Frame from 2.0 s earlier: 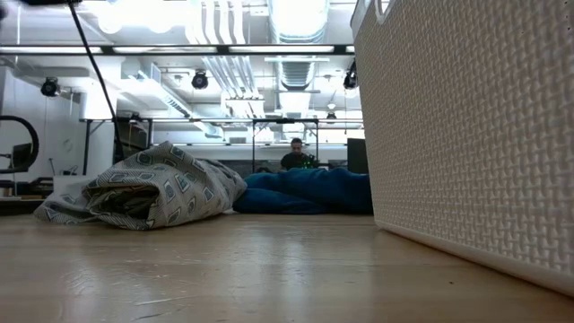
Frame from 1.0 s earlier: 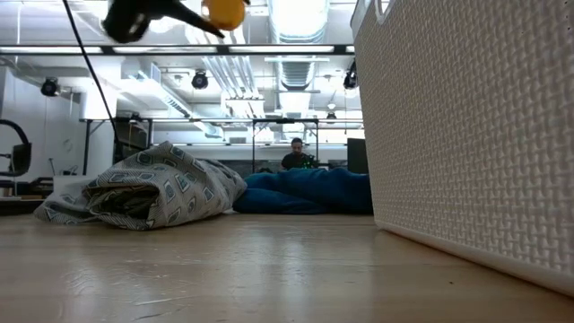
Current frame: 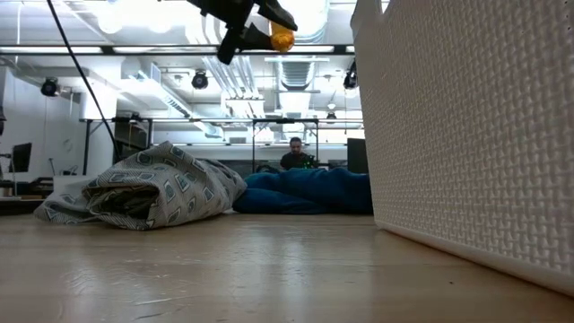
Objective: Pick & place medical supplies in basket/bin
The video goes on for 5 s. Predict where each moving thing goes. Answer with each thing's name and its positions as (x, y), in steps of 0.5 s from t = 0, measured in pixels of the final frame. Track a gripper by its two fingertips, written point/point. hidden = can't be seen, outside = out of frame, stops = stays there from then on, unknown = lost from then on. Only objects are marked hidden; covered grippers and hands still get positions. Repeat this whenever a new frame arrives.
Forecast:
orange pill bottle: (282, 32) (299, 54) (326, 77) (352, 93) (365, 97) hidden (359, 109) hidden hidden hidden hidden
robot's left gripper: (287, 48)/(298, 31) (301, 68)/(312, 58) (327, 89)/(339, 79) (355, 106)/(365, 95) (371, 109)/(381, 97) (376, 108)/(385, 98) (364, 121)/(372, 110) (397, 98)/(408, 85) (437, 123)/(451, 109) (444, 144)/(459, 131) (445, 159)/(461, 148)

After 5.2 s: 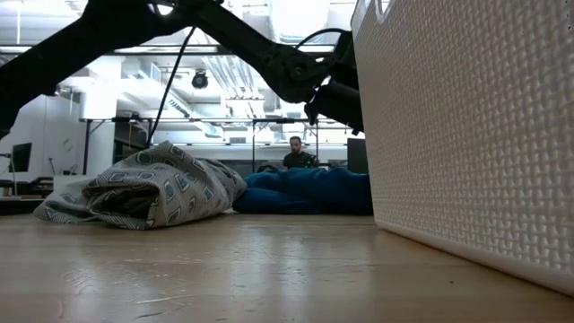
robot's left gripper: (445, 161)/(461, 149) (444, 163)/(462, 150) (442, 164)/(465, 148) (442, 164)/(466, 147) (439, 145)/(461, 128) (417, 122)/(435, 106) (369, 112)/(386, 98) (322, 101)/(342, 87) (260, 91)/(283, 79) (204, 65)/(229, 55) (184, 63)/(213, 56)

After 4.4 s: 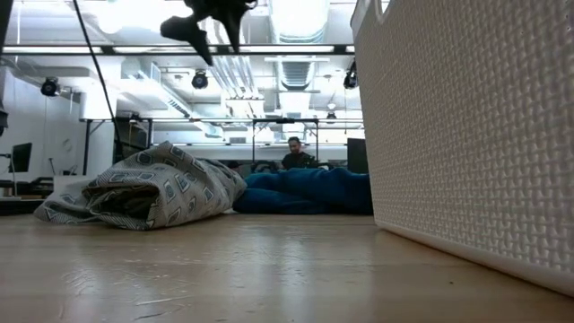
robot's left gripper: (214, 67)/(238, 56) (183, 63)/(212, 56) (189, 65)/(216, 56) (198, 64)/(224, 54) (198, 64)/(223, 55) (192, 65)/(221, 57) (184, 68)/(224, 59) (188, 90)/(228, 83) (182, 138)/(225, 132) (177, 161)/(224, 154) (181, 187)/(227, 177)

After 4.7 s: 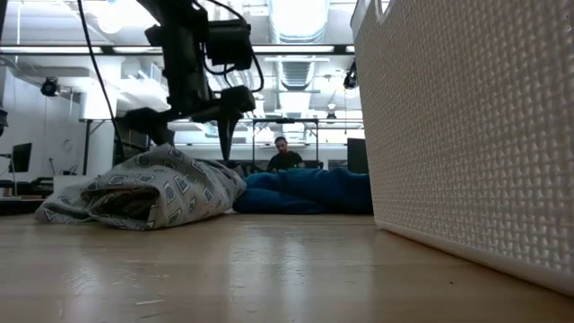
rolled grey patterned hospital gown: (149, 190) (140, 189) (130, 189) (122, 188) (118, 188) stops
robot's left gripper: (177, 172)/(223, 164) (182, 187)/(228, 176) (148, 187)/(194, 185) (134, 185)/(179, 187) (131, 186)/(178, 188) (108, 211)/(159, 215) (112, 213)/(161, 216) (117, 209)/(166, 211) (120, 210)/(170, 210) (121, 209)/(169, 210) (125, 208)/(162, 209)

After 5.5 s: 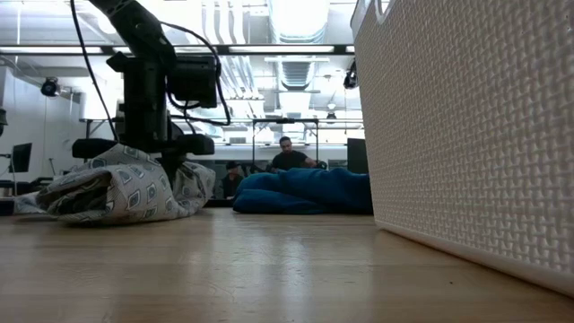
rolled grey patterned hospital gown: (121, 187) (152, 176) (189, 154) (249, 88) (287, 51) (319, 20) (355, 3) hidden hidden hidden hidden
robot's left gripper: (137, 208)/(159, 208) (155, 201)/(177, 199) (202, 164)/(220, 158) (254, 88)/(265, 80) (300, 11)/outside outside outside outside outside outside outside

